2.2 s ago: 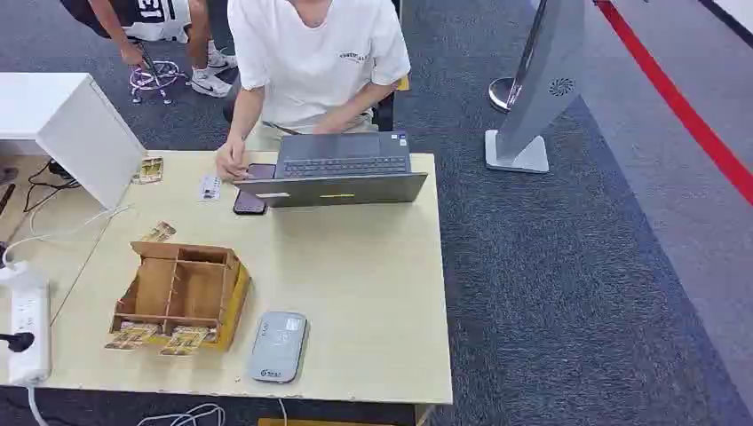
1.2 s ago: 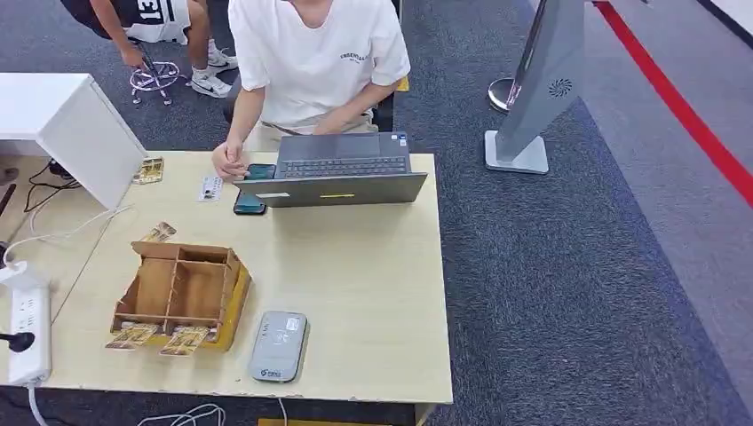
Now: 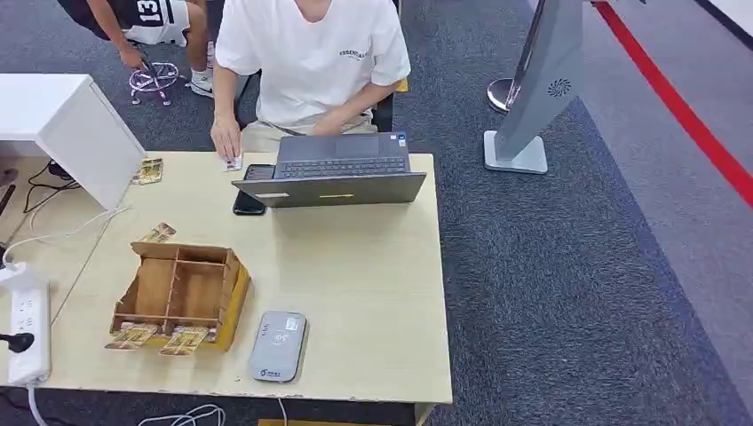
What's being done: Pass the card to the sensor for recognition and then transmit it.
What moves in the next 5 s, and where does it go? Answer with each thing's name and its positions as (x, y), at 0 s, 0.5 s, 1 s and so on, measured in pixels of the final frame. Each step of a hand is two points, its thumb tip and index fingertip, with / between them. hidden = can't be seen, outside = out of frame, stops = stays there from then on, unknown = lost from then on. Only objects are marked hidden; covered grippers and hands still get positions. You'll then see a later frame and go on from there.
white ID card: (231, 161) (171, 167) (112, 172) (88, 178) hidden hidden hidden hidden hidden (162, 220) (158, 215)
robot hand: outside outside outside outside (87, 214)/(87, 164) (89, 216)/(92, 167) (92, 218)/(98, 171) (98, 217)/(106, 172) (108, 214)/(118, 169) (118, 210)/(130, 167) (135, 209)/(142, 177)
human hand on the left: (238, 154)/(231, 160) (174, 158)/(164, 166) (111, 161)/(96, 172) (90, 164)/(77, 170) (63, 161)/(46, 164) (61, 183)/(42, 189) (67, 212)/(45, 223) (83, 228)/(60, 241) (113, 223)/(93, 234) (143, 218)/(126, 226) (175, 191)/(173, 200)

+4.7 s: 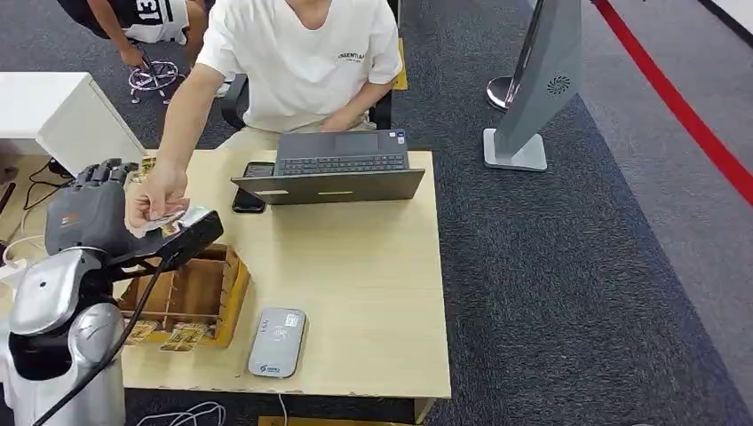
white ID card: (162, 220) (156, 212) (171, 208) (203, 226) (232, 270) (261, 314) (256, 338) (262, 338) (266, 337) (266, 337) (205, 224)
robot hand: (122, 208)/(135, 166) (144, 209)/(146, 184) (173, 209)/(170, 195) (206, 227)/(204, 214) (235, 271)/(234, 259) (264, 315)/(265, 303) (260, 338)/(261, 326) (255, 341)/(255, 329) (254, 341)/(254, 328) (254, 341)/(254, 328) (202, 226)/(201, 213)
human hand on the left: (155, 217)/(139, 224) (187, 174)/(196, 185) (214, 156)/(231, 168) (229, 159)/(243, 168) (233, 159)/(248, 168) (238, 159)/(252, 167) (236, 158)/(251, 165) (233, 159)/(251, 166) (231, 159)/(248, 166) stops

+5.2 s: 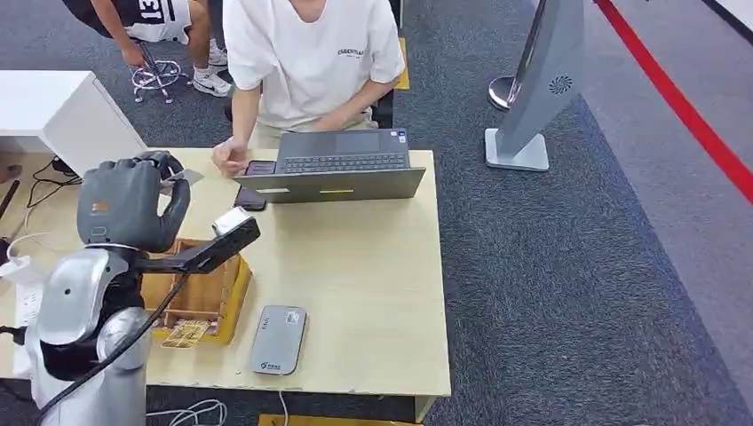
white ID card: (181, 179) (177, 176) (172, 178) (177, 179) (192, 177) (204, 175) stops
robot hand: (181, 180)/(180, 167) (179, 179)/(178, 166) (182, 185)/(180, 162) (202, 222)/(198, 179) (234, 277)/(223, 214) (261, 328)/(246, 250) (265, 366)/(257, 296) (254, 403)/(259, 342) (244, 410)/(253, 353) (236, 417)/(248, 363) (220, 421)/(234, 365)
human hand on the left: (224, 158)/(245, 166) (188, 164)/(197, 175) (173, 174)/(171, 186) (182, 170)/(181, 185) (208, 159)/(213, 176) (229, 151)/(238, 168) (229, 153)/(238, 168) stops
human hand on the right: (305, 132)/(298, 142) (309, 133)/(302, 143) (310, 132)/(303, 142) (308, 131)/(301, 141) (306, 131)/(299, 141) (296, 120)/(290, 130) (262, 78)/(259, 86) outside outside outside outside

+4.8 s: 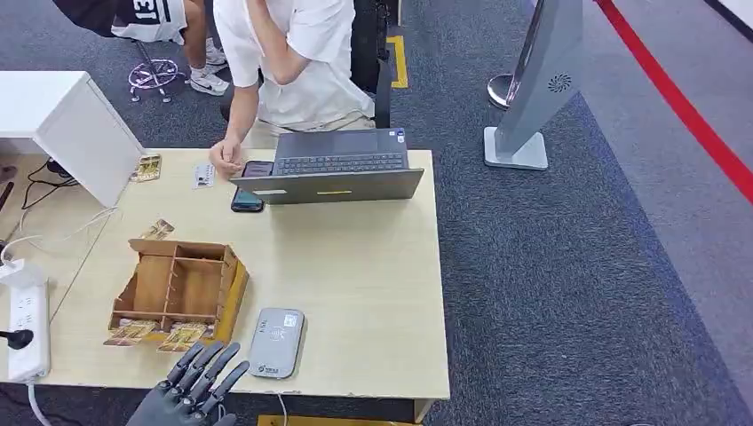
yellow printed card: (131, 334) (131, 334) (120, 335) (122, 360) hidden (261, 412) stops
robot hand: (234, 418)/(247, 364) (200, 424)/(214, 367) (116, 410)/(124, 341) (117, 411)/(117, 342) (135, 398)/(128, 331) (140, 390)/(130, 325) (159, 374)/(149, 309) (182, 356)/(172, 290) (191, 348)/(182, 282) stops
human hand on the left: (227, 158)/(239, 169) (228, 159)/(244, 168) (229, 159)/(246, 168) (229, 158)/(246, 167) (234, 154)/(251, 164) stops

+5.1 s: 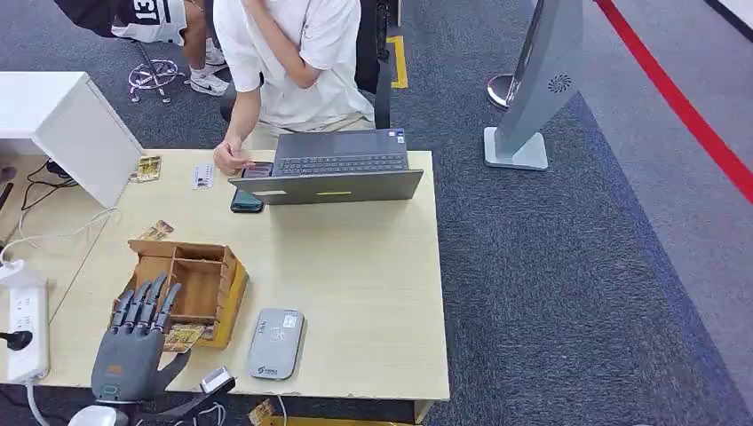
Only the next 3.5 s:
yellow printed card: (182, 338) (184, 333) (178, 334) (177, 330) (166, 305) (158, 262) (152, 215) (145, 167)
robot hand: (188, 349)/(179, 284) (180, 337)/(175, 322) (178, 335)/(179, 326) (177, 332)/(178, 322) (165, 308)/(164, 298) (161, 265)/(160, 254) (159, 216)/(158, 205) (157, 167)/(157, 157)
human hand on the left: (235, 154)/(254, 164) (235, 154)/(253, 164) (234, 153)/(249, 162) (234, 153)/(252, 161) (234, 154)/(253, 164) (196, 147)/(213, 162) (147, 138)/(163, 158) (99, 129)/(113, 154)

